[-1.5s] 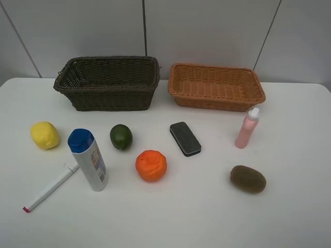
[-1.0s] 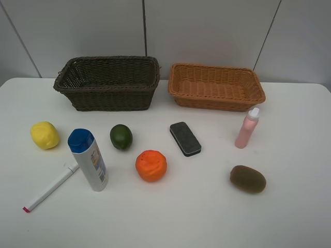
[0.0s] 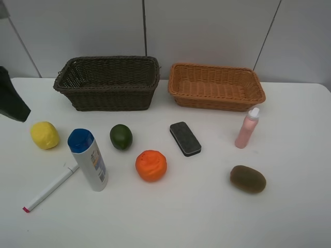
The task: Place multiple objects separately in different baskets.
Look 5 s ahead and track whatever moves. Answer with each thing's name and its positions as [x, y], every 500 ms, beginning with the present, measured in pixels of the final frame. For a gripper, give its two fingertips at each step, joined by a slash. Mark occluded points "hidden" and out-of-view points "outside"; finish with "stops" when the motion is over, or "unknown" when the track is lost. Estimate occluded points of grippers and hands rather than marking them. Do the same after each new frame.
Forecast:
white bottle with blue cap: [89, 160] [89, 161] [89, 163] [89, 164] [90, 167] [92, 144] [93, 113] [95, 81] [82, 83] stops
left gripper: [0, 124]/[25, 121] [25, 136]/[57, 139] [50, 148]/[89, 156] [71, 158]/[112, 169] [77, 160]/[102, 169] [79, 133]/[102, 138] [81, 97]/[106, 98] [82, 61]/[110, 58] [60, 40]/[94, 33] [22, 66]/[56, 58] [0, 139]/[19, 134]

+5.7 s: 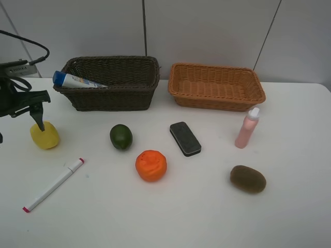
yellow lemon: [45, 135] [45, 135] [45, 135] [45, 135] [39, 126] [33, 117] [102, 72] [188, 29] [196, 81] [229, 85] [238, 86]
left gripper: [1, 143]/[43, 131] [21, 144]/[57, 130] [30, 147]/[63, 132] [32, 145]/[64, 131] [28, 138]/[59, 127] [25, 131]/[55, 123] [95, 85]/[119, 80] [182, 34]/[199, 32] [183, 62]/[201, 64] [169, 62]/[197, 63] [149, 71]/[181, 75]

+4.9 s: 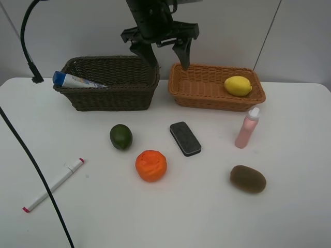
dark green lime: [121, 137] [121, 137] [121, 137] [121, 137] [121, 137] [121, 138] [122, 138] [135, 126] [175, 83] [197, 69] [214, 81]
left gripper: [155, 67]/[186, 70] [122, 92]/[156, 101] [84, 120]/[124, 130] [93, 125]/[131, 128] [102, 130]/[137, 127] [107, 137]/[138, 133] [110, 145]/[136, 142] [125, 138]/[148, 134] [166, 94]/[189, 89] [183, 71]/[205, 69] [175, 67]/[204, 66]

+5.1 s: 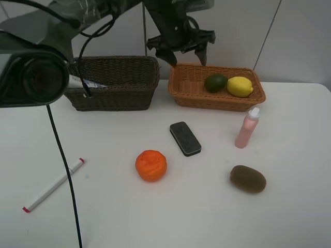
white marker with red ends: [54, 185] [54, 185] [54, 185] [54, 185] [54, 185] [54, 185] [71, 135] [90, 83] [105, 64] [111, 76] [108, 87]
left gripper: [174, 66]/[204, 66] [125, 99]/[157, 106] [77, 133]/[111, 146] [28, 166]/[64, 186] [32, 152]/[64, 170] [47, 174]/[75, 190] [67, 128]/[86, 139] [86, 79]/[98, 85] [90, 54]/[107, 57] [84, 49]/[111, 49] [60, 63]/[92, 63]

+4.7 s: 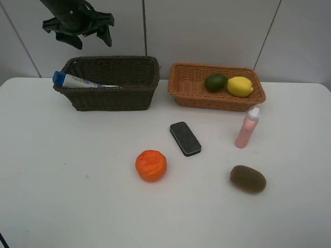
left gripper: [81, 49]/[110, 47] [46, 73]/[79, 75] outside outside outside outside outside outside outside outside outside
right gripper: outside outside outside outside outside outside outside outside [306, 110]/[330, 125] [265, 111]/[299, 125] [240, 110]/[275, 123]

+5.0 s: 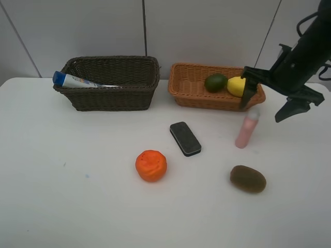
pink bottle with white cap: [247, 129] [247, 129] [251, 132] [213, 112] [175, 92] [137, 72] [138, 79] [140, 85] stops
right gripper: [241, 109]/[276, 121] [231, 123]/[265, 135] [243, 134]/[257, 138] [204, 108]/[220, 112] [166, 82]/[183, 85] [127, 56]/[146, 59] [140, 78]/[167, 75] [154, 102]/[186, 93] [161, 123]/[191, 111] [169, 144]/[196, 129] [173, 143]/[200, 131]

